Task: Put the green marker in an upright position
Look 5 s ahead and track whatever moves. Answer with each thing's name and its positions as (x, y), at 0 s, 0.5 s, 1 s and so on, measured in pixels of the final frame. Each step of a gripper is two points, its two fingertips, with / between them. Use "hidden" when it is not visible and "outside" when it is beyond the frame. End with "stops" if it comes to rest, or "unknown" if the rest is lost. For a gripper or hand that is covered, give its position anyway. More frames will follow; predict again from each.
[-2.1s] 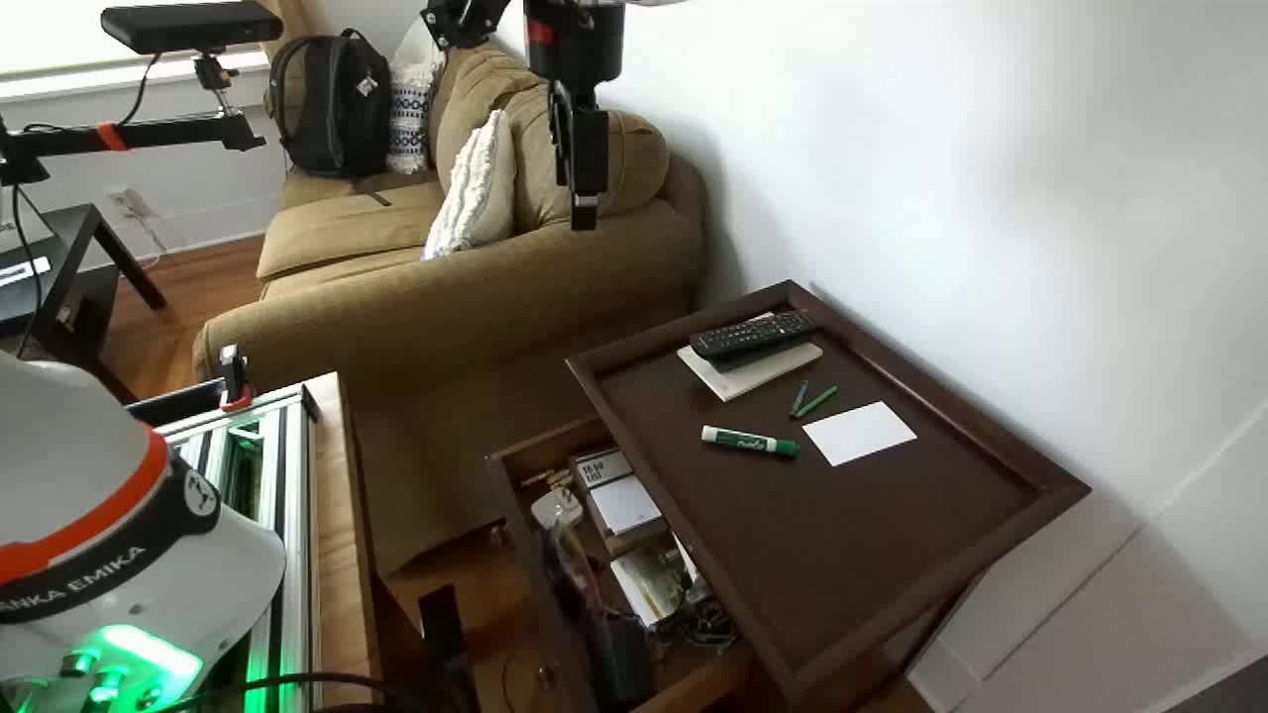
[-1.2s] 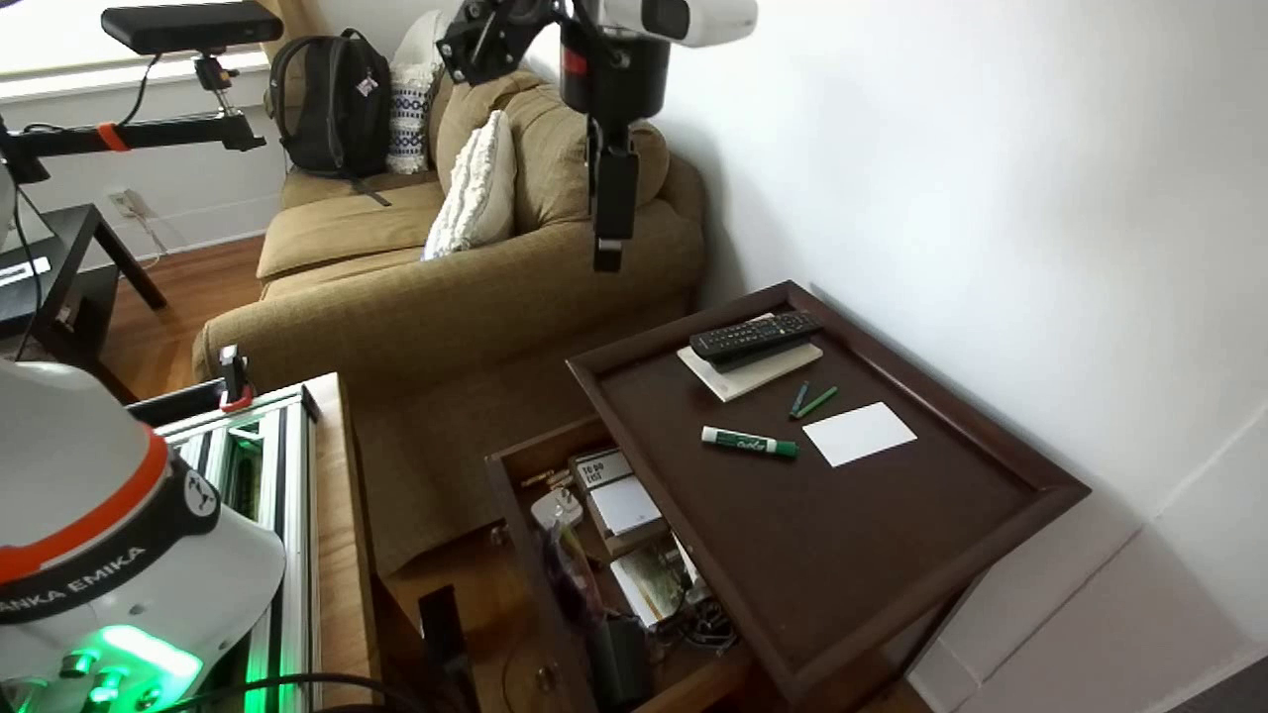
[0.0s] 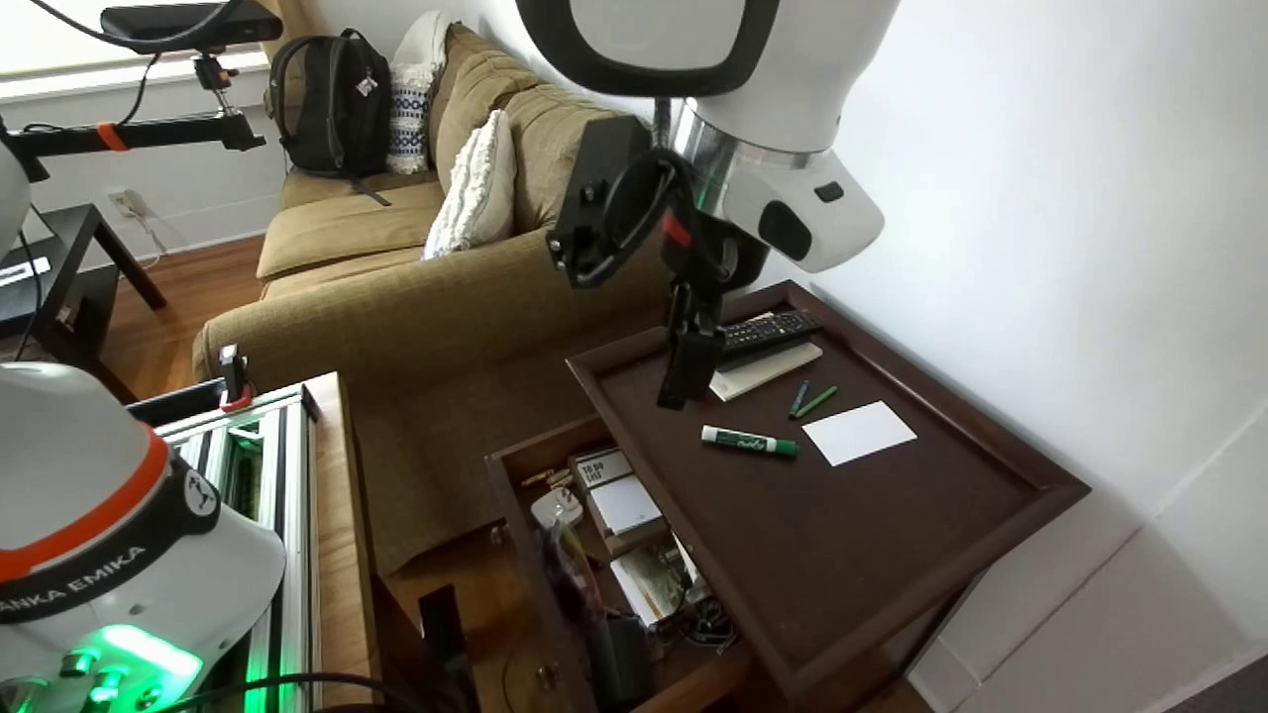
green marker: (749, 442) (749, 442) (749, 442) (749, 442) (749, 442) (749, 442) (749, 442) (750, 445) (757, 446) (774, 416) (790, 386)
gripper: (670, 406)/(672, 332) (735, 448)/(726, 376) (766, 457)/(754, 391) (773, 457)/(760, 392) (781, 475)/(772, 409) (778, 482)/(774, 419) (780, 484)/(777, 428) (782, 470)/(781, 450) (795, 467)/(794, 455) (824, 414)/(821, 403) (828, 375)/(825, 365)

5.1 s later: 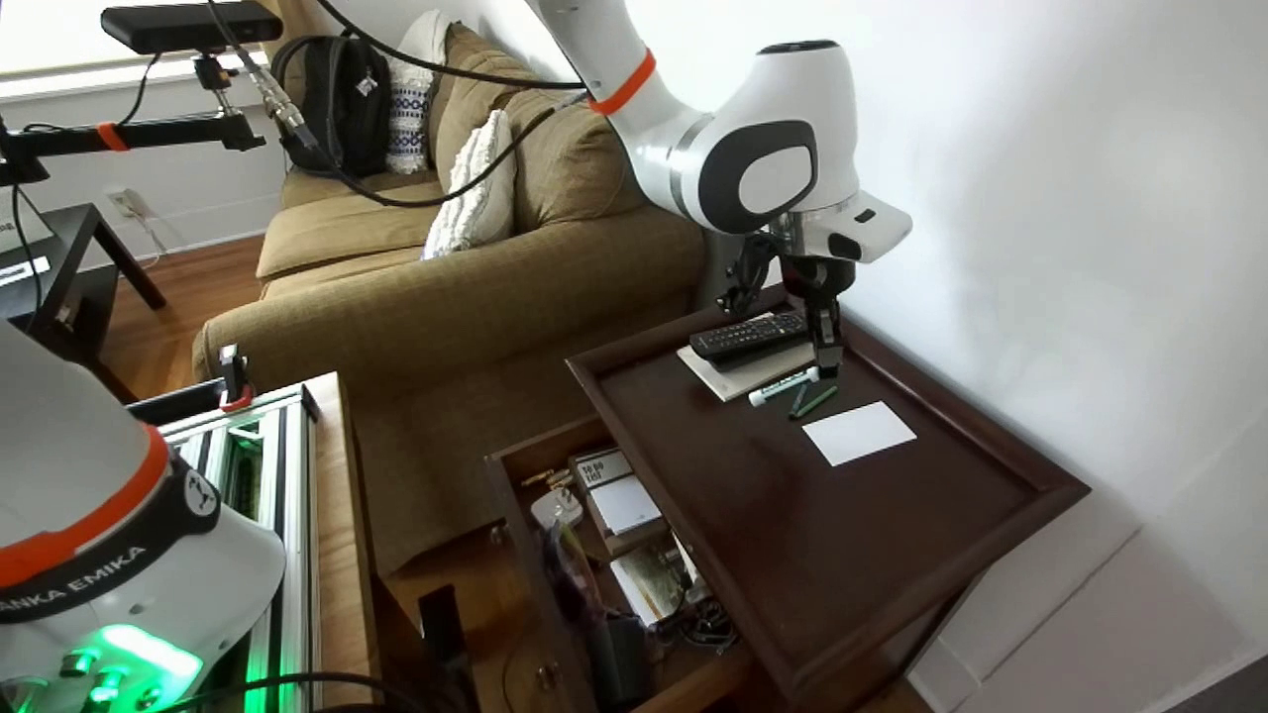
green marker: (792, 382) (802, 393) (811, 404) (820, 414) (818, 418) (817, 424) (823, 434) (829, 443) (840, 439) stops
gripper: (829, 376)/(826, 366) (834, 389)/(833, 380) (829, 390)/(830, 381) (850, 393)/(850, 385) (833, 401)/(836, 393) (836, 408)/(840, 399) (839, 417)/(843, 409) (842, 422)/(846, 414) (851, 414)/(855, 406) stops

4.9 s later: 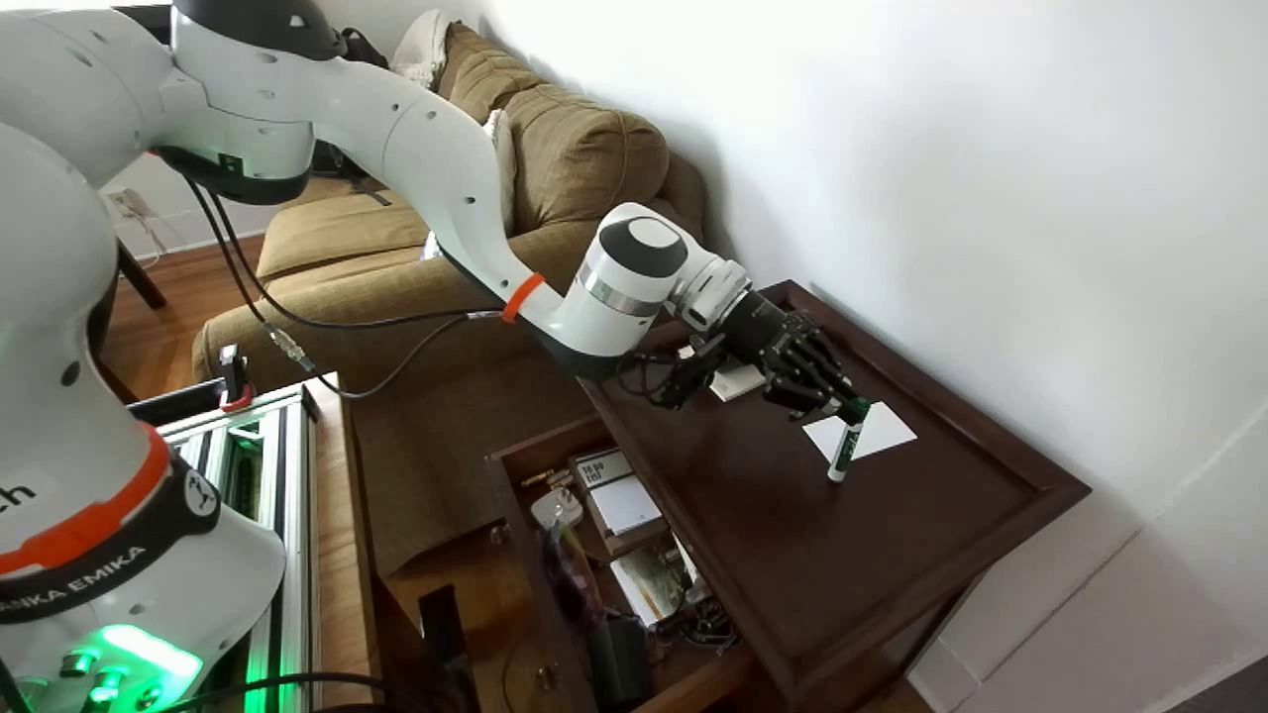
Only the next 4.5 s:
gripper: (855, 418)/(860, 409) (860, 428)/(865, 419) (861, 427)/(865, 418) (852, 433)/(864, 409) (839, 436)/(862, 394) (856, 420)/(878, 379) (884, 384)/(899, 346) (919, 360)/(922, 322) (883, 369)/(893, 330) (859, 373)/(875, 332)

